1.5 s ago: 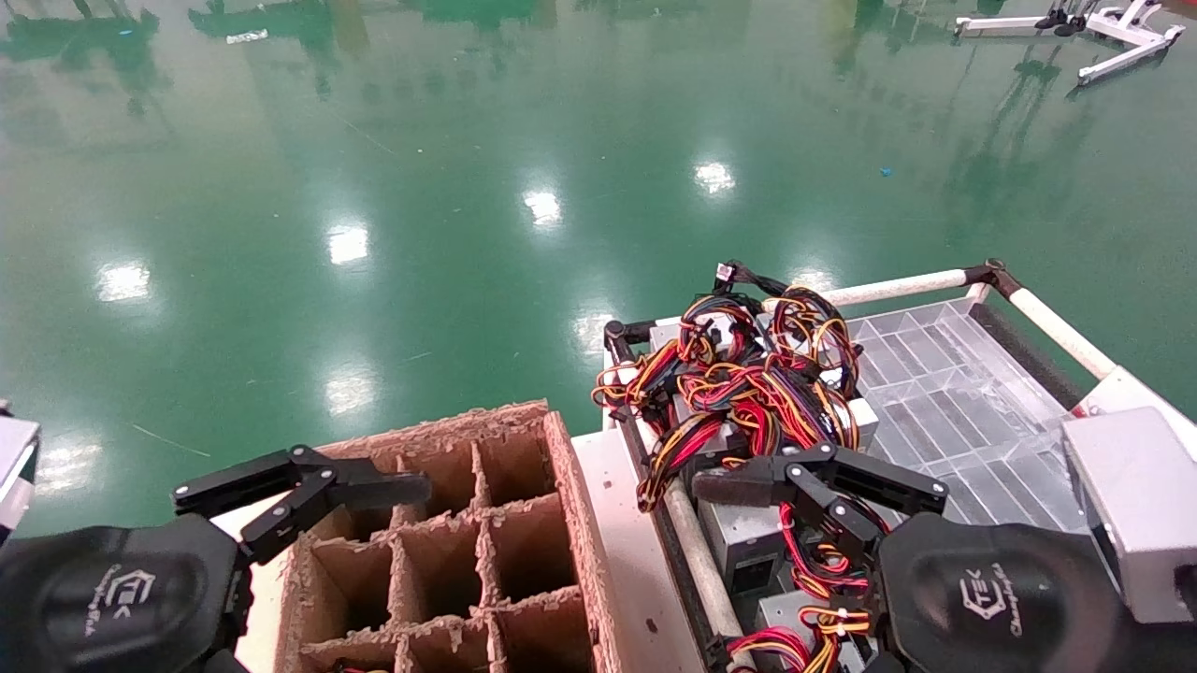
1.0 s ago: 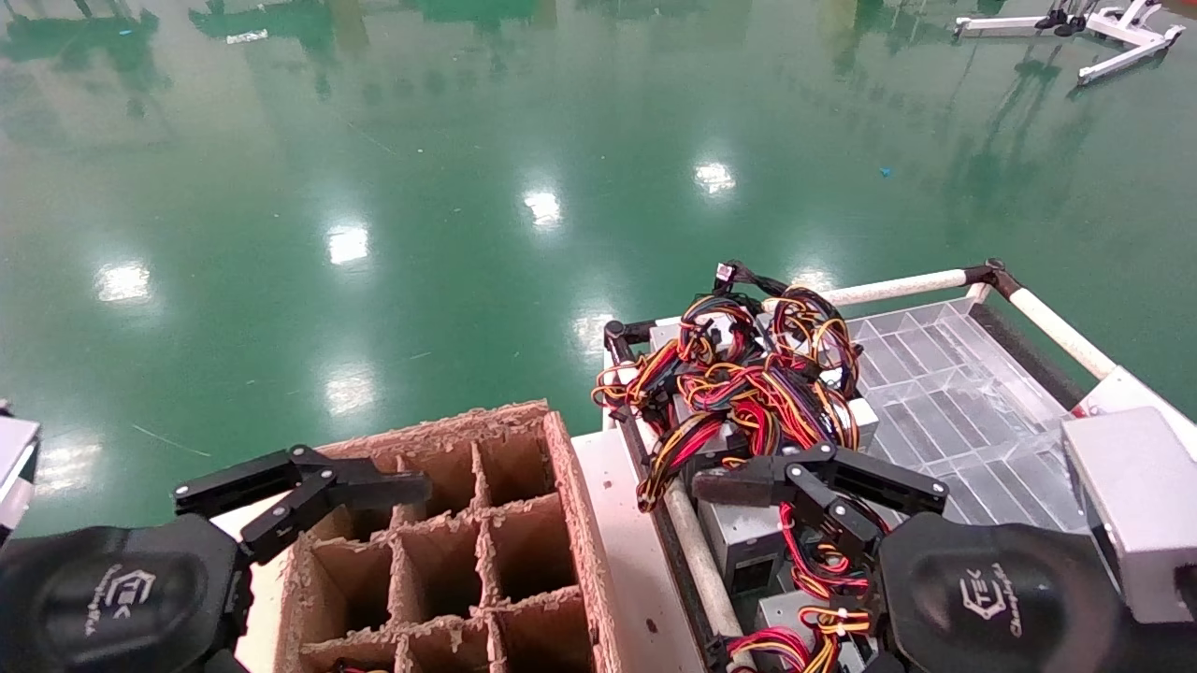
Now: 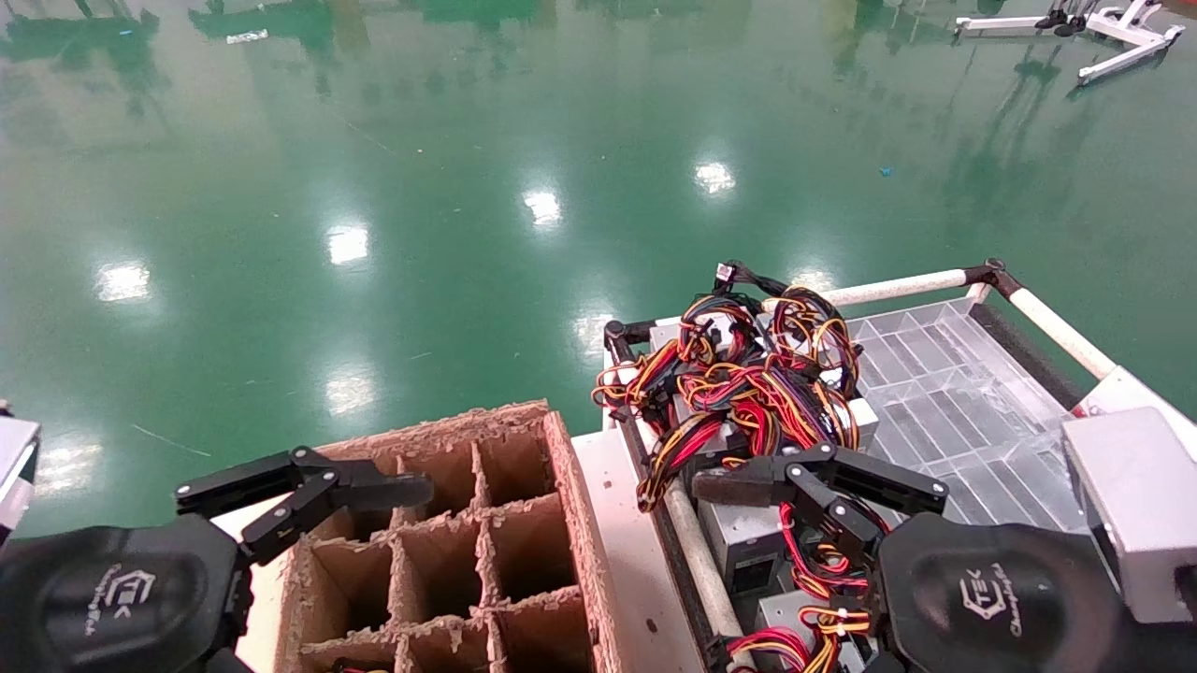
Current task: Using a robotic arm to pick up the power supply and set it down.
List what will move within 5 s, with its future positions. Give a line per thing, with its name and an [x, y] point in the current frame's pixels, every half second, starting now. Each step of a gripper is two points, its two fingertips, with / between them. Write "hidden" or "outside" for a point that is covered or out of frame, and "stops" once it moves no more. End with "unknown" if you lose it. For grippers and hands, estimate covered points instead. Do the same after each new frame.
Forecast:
robot's left gripper: outside/[429, 487] outside/[439, 498] [458, 624]/[457, 533] [464, 588]/[464, 563] [464, 581]/[464, 570] [463, 597]/[462, 555] [451, 645]/[451, 518] outside/[434, 492] outside/[428, 486] stops
robot's right gripper: outside/[707, 531] outside/[686, 556] outside/[550, 644] outside outside outside outside outside outside outside/[380, 667] [497, 575]/[499, 563]

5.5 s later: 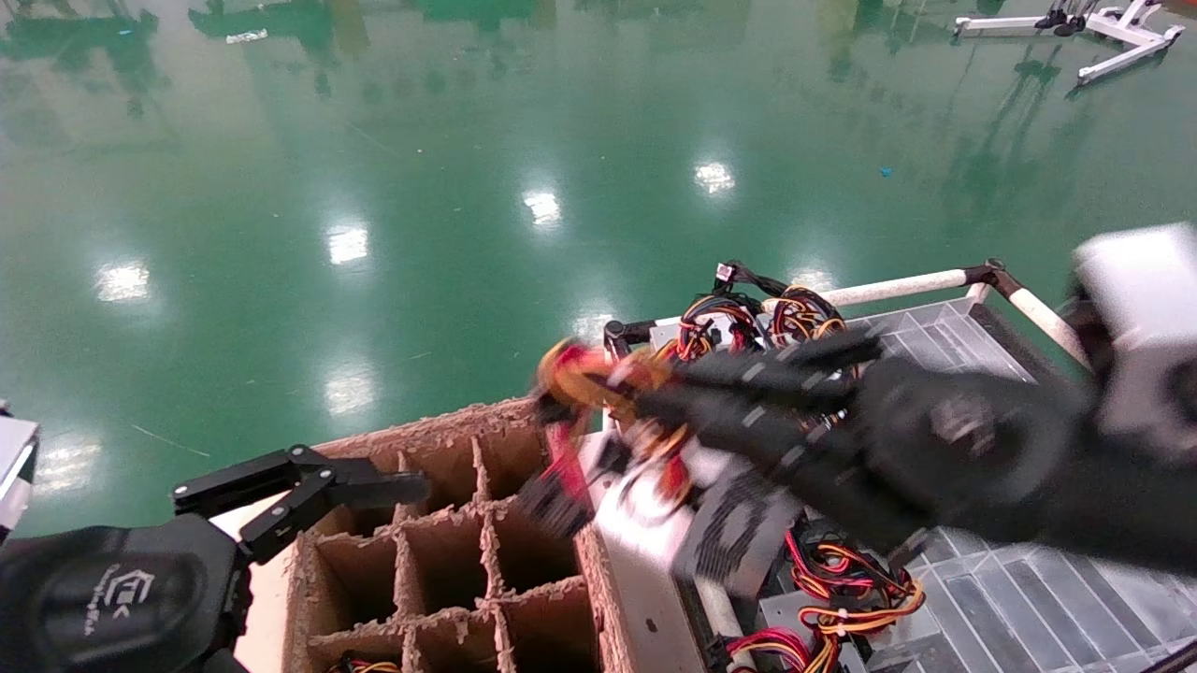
grey power supply with coloured cables: [670, 490] [817, 402] [1010, 361] [992, 457] [910, 468] [889, 462] [881, 447] [892, 444] [889, 448] stops
robot's right gripper: [654, 432]/[655, 422] [871, 246]/[873, 237] [1054, 233]/[1058, 225] [1023, 338]/[1026, 331] [922, 367]/[923, 361] [878, 378]/[879, 372] [866, 351]/[869, 346] [883, 341]/[887, 338] [881, 341]/[885, 339] [879, 344]/[883, 343] [911, 354]/[916, 353]

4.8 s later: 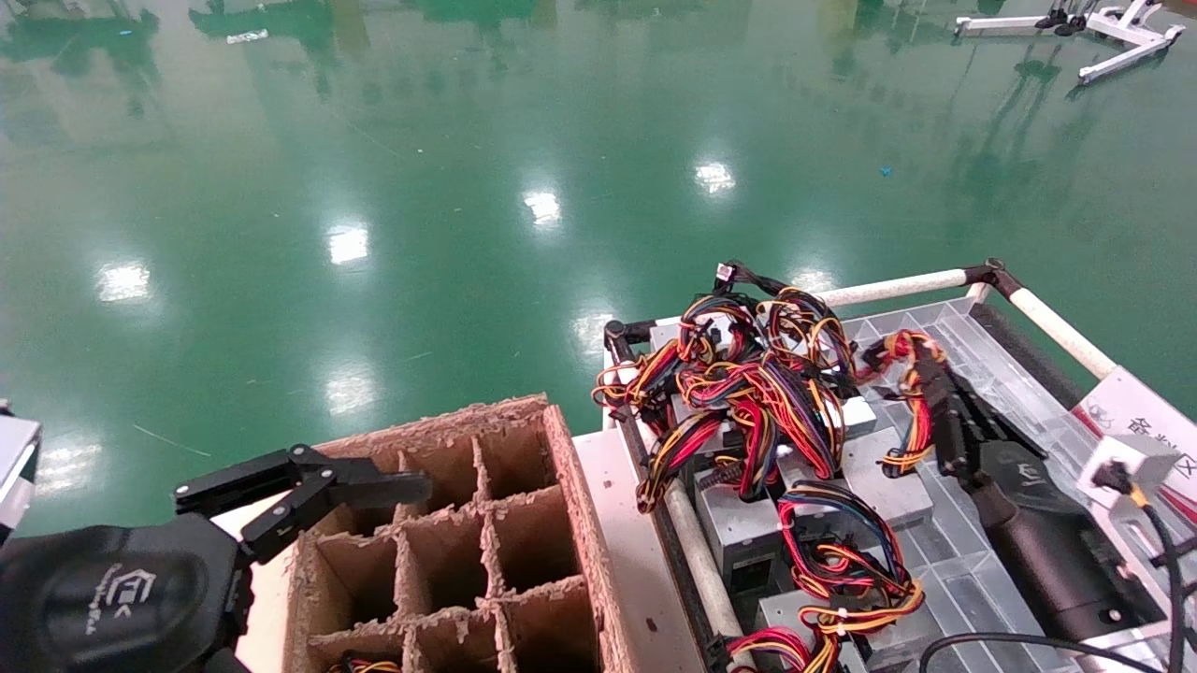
grey power supply with coloured cables: [886, 458] [876, 446] [872, 456] [894, 461] [898, 468] [895, 471] [888, 453] [884, 447] [893, 452] [910, 468] [910, 489]
robot's right gripper: [906, 360]/[910, 359] [870, 340]/[875, 338] [813, 383]/[816, 378] [872, 407]/[873, 401] [910, 398]/[909, 392] [906, 394]/[905, 388] [901, 362]/[902, 356] [890, 352]/[891, 347] [916, 367]/[918, 363] [955, 396]/[957, 392] [965, 424]/[968, 420]

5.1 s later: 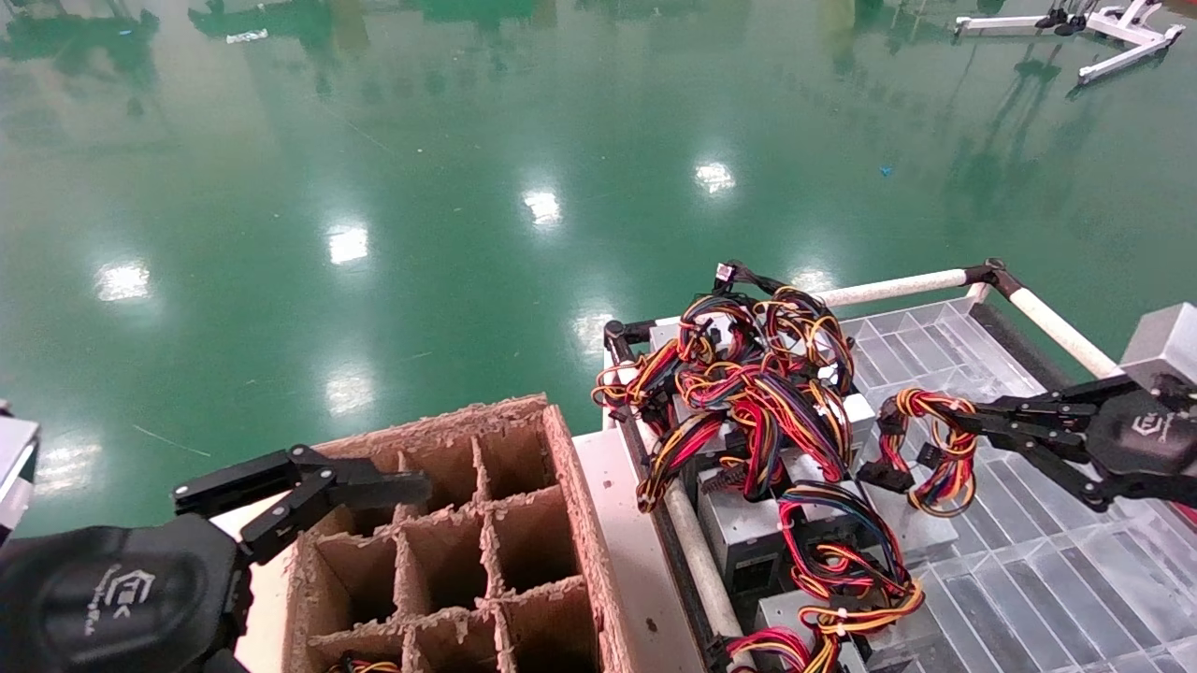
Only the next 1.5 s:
grey power supply with coloured cables: [909, 494] [898, 506] [890, 518] [888, 518]
robot's right gripper: [964, 427]/[966, 423] [957, 426]/[963, 416] [907, 398]/[926, 365] [844, 437]/[871, 373]

